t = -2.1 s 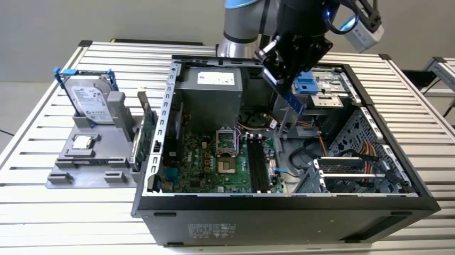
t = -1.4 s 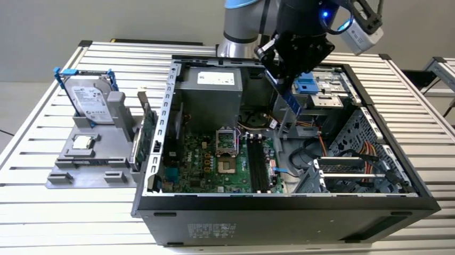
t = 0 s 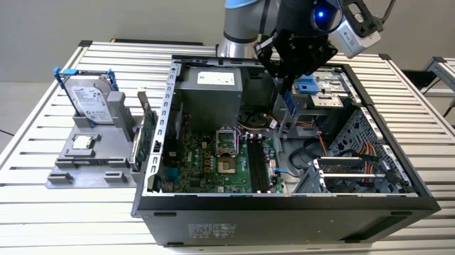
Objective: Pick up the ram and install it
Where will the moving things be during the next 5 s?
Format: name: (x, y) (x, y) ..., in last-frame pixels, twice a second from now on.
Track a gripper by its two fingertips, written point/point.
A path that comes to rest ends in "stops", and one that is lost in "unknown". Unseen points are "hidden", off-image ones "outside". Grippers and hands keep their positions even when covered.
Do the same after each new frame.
blue RAM stick: (284, 94) (284, 94) (284, 94) (284, 94) (284, 94) (285, 96) (287, 97) (288, 100) (288, 102) (288, 105) (289, 108)
gripper: (284, 92)/(284, 92) (284, 92)/(284, 92) (284, 92)/(284, 92) (284, 92)/(284, 92) (283, 92)/(283, 92) (285, 93)/(285, 93) (287, 95)/(287, 95) (289, 98)/(289, 98) (289, 101)/(289, 101) (289, 104)/(289, 104) (288, 106)/(288, 106)

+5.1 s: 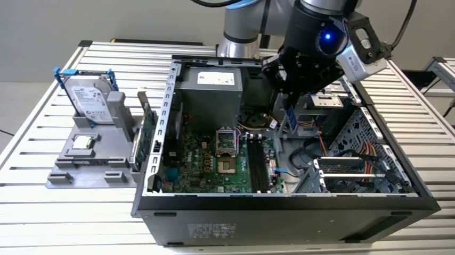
blue RAM stick: (289, 108) (288, 109) (288, 110) (288, 111) (287, 112) (287, 114) (287, 115) (286, 116) stops
gripper: (288, 107)/(288, 107) (288, 108)/(288, 108) (288, 109)/(288, 109) (287, 110)/(287, 110) (287, 111)/(287, 111) (286, 112)/(286, 112) (286, 113)/(286, 113) (285, 114)/(285, 114) stops

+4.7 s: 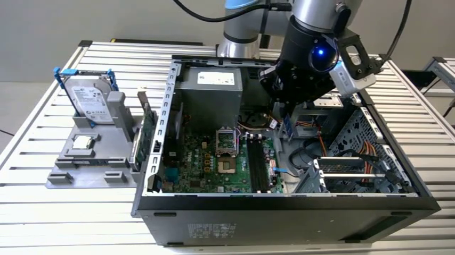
blue RAM stick: (286, 117) (285, 120) (284, 123) (283, 125) (282, 127) (282, 128) (281, 130) (280, 131) (280, 133) (279, 135) (279, 137)
gripper: (285, 115)/(285, 115) (284, 118)/(284, 118) (283, 121)/(283, 121) (282, 122)/(282, 122) (281, 125)/(281, 125) (281, 126)/(281, 126) (280, 127)/(280, 127) (280, 129)/(280, 129) (279, 132)/(279, 132) (279, 134)/(279, 134) (278, 136)/(278, 136)

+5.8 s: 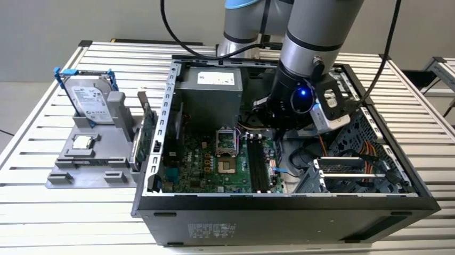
blue RAM stick: (278, 140) (277, 141) (277, 143) (276, 144) (276, 146) (276, 148) (276, 149) (277, 150) (277, 150) stops
gripper: (277, 138)/(277, 138) (276, 140)/(276, 140) (276, 141)/(276, 141) (275, 143)/(275, 143) (275, 144)/(275, 144) (275, 146)/(275, 146) (275, 147)/(275, 147) (274, 148)/(274, 148) (274, 148)/(274, 148) stops

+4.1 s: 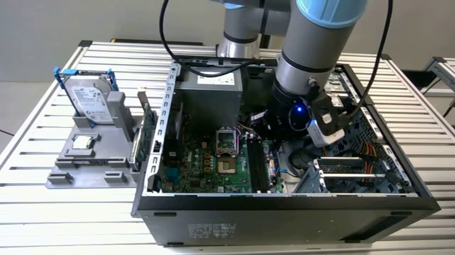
blue RAM stick: (277, 150) (275, 151) (274, 153) (273, 154) (272, 156) (272, 157) (271, 158) (270, 159) stops
gripper: (274, 149)/(274, 149) (273, 150)/(273, 150) (272, 151)/(272, 151) (271, 153)/(271, 153) (270, 154)/(270, 154) (270, 155)/(270, 155) (269, 157)/(269, 157) stops

